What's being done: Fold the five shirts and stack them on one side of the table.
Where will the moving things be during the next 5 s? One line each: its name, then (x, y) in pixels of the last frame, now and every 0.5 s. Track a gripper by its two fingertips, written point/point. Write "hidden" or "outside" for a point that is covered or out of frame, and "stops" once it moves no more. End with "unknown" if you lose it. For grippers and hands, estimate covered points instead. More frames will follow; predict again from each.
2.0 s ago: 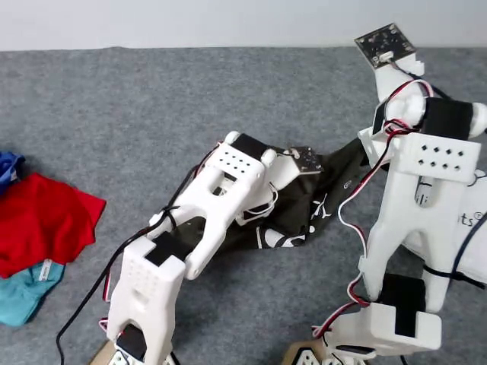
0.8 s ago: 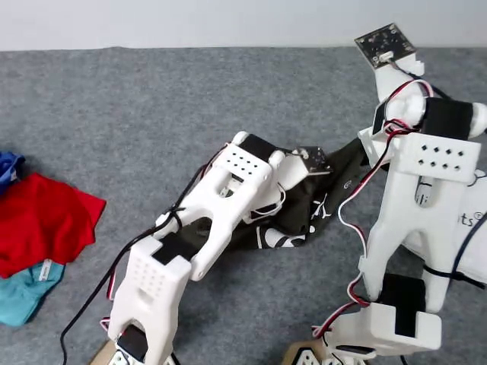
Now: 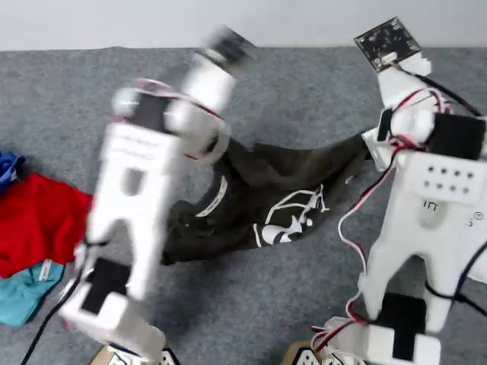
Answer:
dark olive T-shirt: (257, 196) (202, 141) (218, 137) (212, 168) (220, 230) (219, 217) (228, 196) (226, 165) (221, 166) (224, 208) (224, 214)
left gripper: (211, 137)/(215, 134) (65, 40)/(72, 36) outside outside outside outside (72, 68)/(78, 64) (84, 30)/(90, 26) (87, 49)/(94, 45) (117, 164)/(122, 161) (123, 215)/(128, 212)
right gripper: (370, 141)/(374, 138) (406, 99)/(412, 95) (477, 49)/(484, 46) (478, 62)/(485, 59) outside (437, 153)/(443, 153) (387, 114)/(393, 115) (356, 79)/(362, 79) (338, 82)/(343, 81) (332, 141)/(337, 139) (334, 171)/(339, 169)

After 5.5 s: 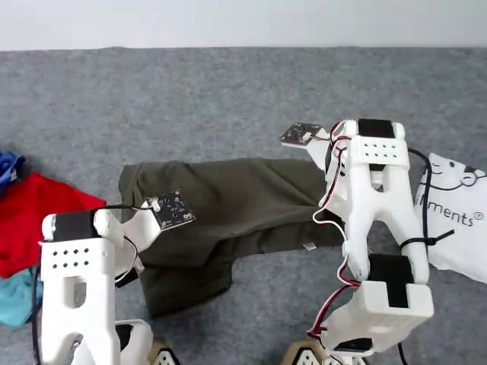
left gripper: (129, 266)/(134, 264) (139, 268)/(143, 266) (147, 271)/(149, 262) (140, 244)/(128, 221) (138, 214)/(124, 205) (139, 209)/(125, 201) (139, 205)/(126, 198) outside outside outside outside
right gripper: (336, 202)/(341, 199) (344, 204)/(349, 203) (351, 208)/(358, 201) (355, 189)/(366, 175) (321, 168)/(336, 157) (323, 161)/(337, 152) (318, 159)/(330, 151) (286, 179)/(296, 169) (255, 199)/(262, 186) (225, 229)/(229, 217) (195, 267)/(198, 257)

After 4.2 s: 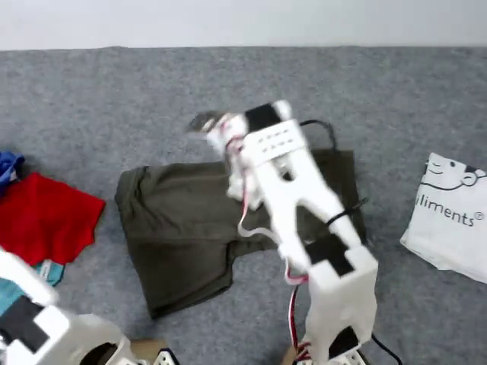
dark olive T-shirt: (230, 217) (230, 217) (230, 217) (231, 217) (234, 213) (238, 209) (240, 206) stops
right gripper: (242, 207)/(248, 193) (213, 244)/(217, 233) (184, 282)/(186, 272) (161, 307)/(162, 299) (165, 282)/(166, 276) (169, 258)/(170, 253) (170, 241)/(171, 237) (167, 236)/(167, 231) (163, 230)/(164, 226) (161, 220)/(163, 214) (159, 207)/(162, 198)

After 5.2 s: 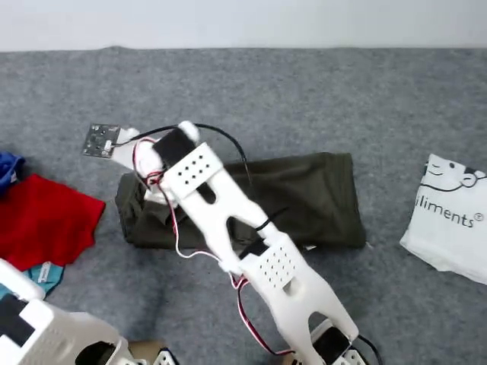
left gripper: outside outside outside (24, 208)/(11, 208) (58, 211)/(43, 208) (101, 213)/(85, 207) (150, 198)/(134, 191) (89, 182)/(74, 180) outside outside outside
right gripper: (158, 202)/(162, 192) (166, 202)/(170, 191) (174, 202)/(178, 189) (190, 201)/(196, 187) (263, 184)/(274, 174) (336, 162)/(351, 154) (370, 154)/(386, 144) (345, 192)/(367, 187) (330, 204)/(356, 202) (331, 201)/(346, 200) (338, 185)/(343, 184)

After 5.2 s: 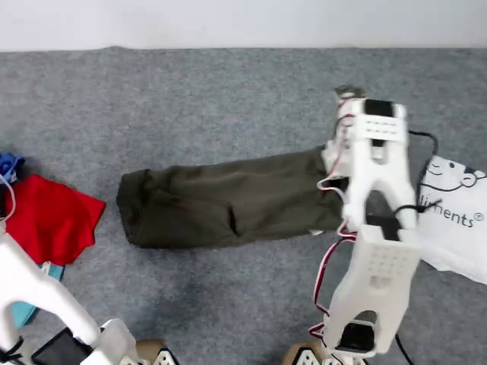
dark olive T-shirt: (243, 198) (244, 199) (246, 200) (244, 200) (237, 199) (234, 199) (234, 199) (234, 199) (234, 199) (234, 200) (233, 204)
left gripper: outside outside outside outside (14, 225)/(2, 229) (12, 227)/(1, 231) (11, 231)/(1, 235) (11, 235)/(1, 239) stops
right gripper: (339, 176)/(345, 175) (305, 173)/(310, 171) (270, 169)/(274, 167) (236, 175)/(240, 172) (202, 193)/(205, 190) (204, 188)/(211, 178) (225, 183)/(234, 169) (210, 198)/(218, 185) (213, 196)/(220, 185) (214, 212)/(220, 204) (195, 228)/(199, 222)

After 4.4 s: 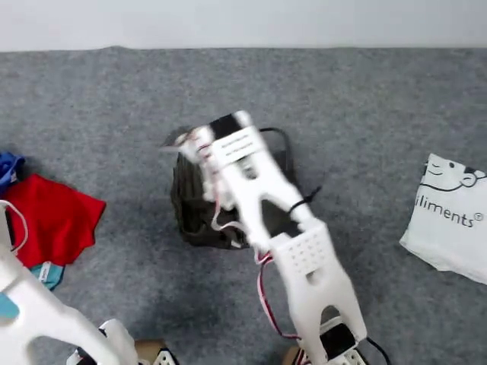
left gripper: (11, 236)/(1, 240) (13, 236)/(2, 241) (16, 236)/(4, 242) (16, 236)/(4, 242) (16, 236)/(4, 242) (19, 238)/(6, 244) (18, 240)/(5, 246) (16, 243)/(3, 249) (18, 245)/(6, 251) (21, 248)/(8, 254) (40, 238)/(26, 242)
right gripper: (218, 208)/(224, 200) (199, 225)/(203, 218) (180, 242)/(183, 236) (202, 219)/(208, 206) (264, 186)/(272, 174) (264, 168)/(273, 158) (257, 173)/(265, 163) (236, 207)/(243, 196) (212, 232)/(217, 222) (187, 256)/(190, 247) (194, 233)/(198, 224)

